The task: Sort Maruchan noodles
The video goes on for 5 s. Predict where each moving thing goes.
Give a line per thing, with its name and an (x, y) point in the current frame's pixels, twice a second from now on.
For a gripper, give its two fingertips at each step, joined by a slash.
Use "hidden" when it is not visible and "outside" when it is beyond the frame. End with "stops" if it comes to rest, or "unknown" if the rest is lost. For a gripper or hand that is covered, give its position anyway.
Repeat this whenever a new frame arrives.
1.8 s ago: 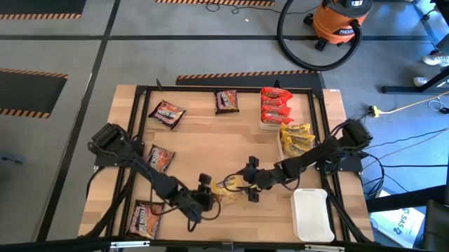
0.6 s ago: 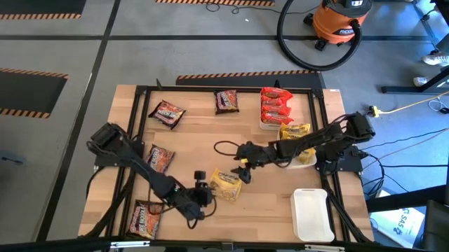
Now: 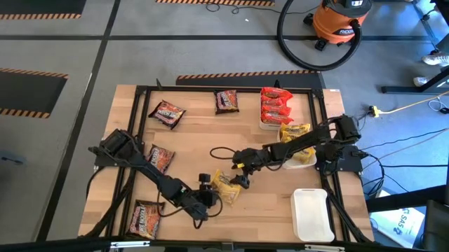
yellow noodle packet: (226, 186) (227, 186) (226, 186) (225, 186) (225, 186) (243, 178) (266, 168) (288, 158) (297, 158) stops
robot's left gripper: (219, 192)/(219, 197) (219, 192)/(219, 196) (220, 191)/(219, 196) (220, 191)/(220, 196) (220, 191)/(219, 196) (214, 192)/(213, 197) (211, 196)/(210, 201) (212, 194)/(211, 200) stops
robot's right gripper: (229, 183)/(232, 170) (227, 183)/(230, 173) (223, 188)/(226, 177) (225, 191)/(227, 181) (225, 189)/(226, 184) (227, 188)/(227, 184) (250, 174)/(251, 169) (287, 165)/(287, 159) (299, 157)/(299, 151) stops

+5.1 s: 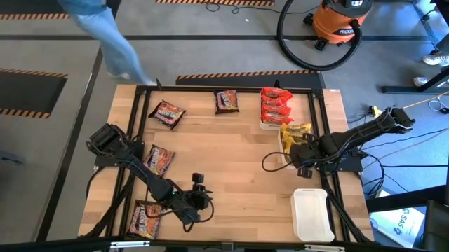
dark brown noodle packet: (226, 102) (226, 102) (226, 102) (226, 102) (226, 102) (226, 102) (226, 102) (227, 108) (226, 122) (224, 145) (225, 159)
robot's left gripper: (213, 192)/(213, 198) (213, 192)/(212, 198) (214, 191)/(213, 196) (213, 190)/(213, 195) (205, 185)/(205, 190) (206, 185)/(206, 190) (208, 181)/(208, 185) (210, 175)/(210, 180) (209, 176)/(209, 180) (200, 177)/(200, 182) (209, 172)/(210, 177)
robot's right gripper: (297, 161)/(298, 154) (299, 163)/(301, 151) (262, 160)/(264, 149) (240, 148)/(244, 140) (229, 117)/(230, 115) (228, 101)/(228, 101) (230, 97)/(230, 97) (229, 101)/(229, 101) (231, 120)/(231, 119) (224, 147)/(224, 147) (244, 145)/(245, 145)

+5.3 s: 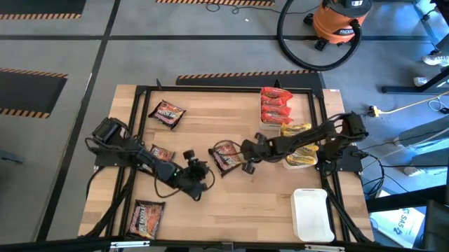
dark brown noodle packet: (226, 158) (223, 159) (222, 158) (220, 160) (218, 164) (219, 166) (219, 168) (219, 168) (220, 167) (223, 171) (226, 175)
robot's left gripper: (208, 162)/(209, 167) (211, 145)/(213, 149) (212, 156)/(213, 161) (210, 179)/(210, 184) (205, 166)/(205, 171) (203, 167)/(203, 171) (213, 183)/(213, 188) (216, 181)/(216, 185) stops
robot's right gripper: (244, 153)/(244, 153) (231, 177)/(232, 177) (234, 169)/(234, 168) (235, 139)/(235, 138) (232, 161)/(232, 160) (234, 175)/(234, 175) (225, 150)/(225, 149) (220, 159)/(222, 148) (217, 164)/(219, 155) (221, 174)/(221, 167) (226, 178)/(229, 171)

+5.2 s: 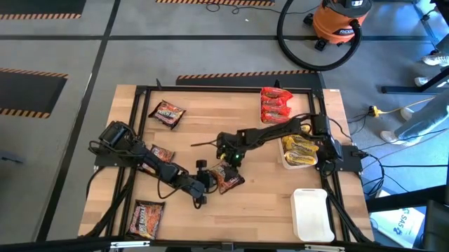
dark brown noodle packet: (227, 176) (226, 176) (226, 176) (240, 178) (253, 180) (279, 188) hidden hidden hidden hidden hidden
robot's left gripper: (216, 179)/(216, 183) (216, 179)/(216, 184) (217, 178)/(217, 183) (214, 180)/(214, 185) (208, 185)/(207, 190) (208, 186)/(207, 191) stops
robot's right gripper: (225, 183)/(227, 175) (221, 185)/(222, 176) (215, 182)/(218, 173) (217, 180)/(218, 176) (239, 180)/(240, 175) (280, 197)/(280, 191) (306, 198)/(307, 191) (309, 200)/(310, 194) (307, 197)/(307, 191) (306, 198)/(306, 191) (302, 194)/(301, 187)

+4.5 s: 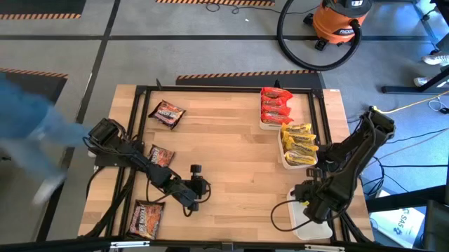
white plastic tray: (310, 213) (312, 212) (314, 211) (313, 211) (312, 211) (311, 208) (310, 201) (307, 202) (305, 201) stops
robot's left gripper: (211, 185)/(210, 190) (211, 185)/(210, 190) (211, 185)/(210, 190) (211, 184)/(211, 189) (211, 184)/(211, 189) (211, 184)/(211, 189) (211, 184)/(211, 189) (211, 184)/(211, 189) (231, 187)/(230, 192) (265, 191)/(264, 196) (279, 179)/(279, 184)
robot's right gripper: (306, 198)/(306, 191) (302, 194)/(301, 187) (304, 192)/(304, 185) (302, 190)/(303, 184) (306, 200)/(306, 193) (304, 193)/(304, 187) (306, 191)/(307, 185) (299, 190)/(298, 183) (297, 188)/(296, 182) stops

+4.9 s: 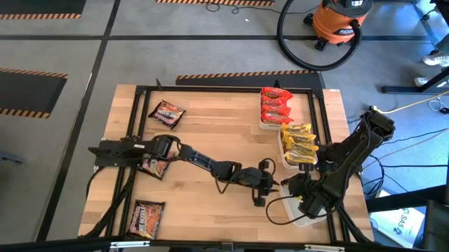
white plastic tray: (303, 200) (299, 195) (300, 194) (301, 192) stops
robot's left gripper: (279, 185)/(279, 190) (281, 172)/(281, 176) (282, 175)/(282, 180) (282, 176)/(282, 180) (282, 176)/(282, 181) (280, 178)/(280, 183) (268, 174)/(267, 179) (256, 175)/(256, 181) (242, 181)/(241, 186) (199, 186)/(198, 191) (167, 167)/(170, 173)
robot's right gripper: (295, 187)/(295, 181) (293, 186)/(292, 180) (297, 180)/(297, 173) (293, 180)/(294, 172) (295, 178)/(294, 169) (297, 186)/(297, 176) (299, 179)/(300, 169) (298, 176)/(299, 167) (291, 182)/(292, 172) (258, 183)/(261, 172) (239, 181)/(244, 167)

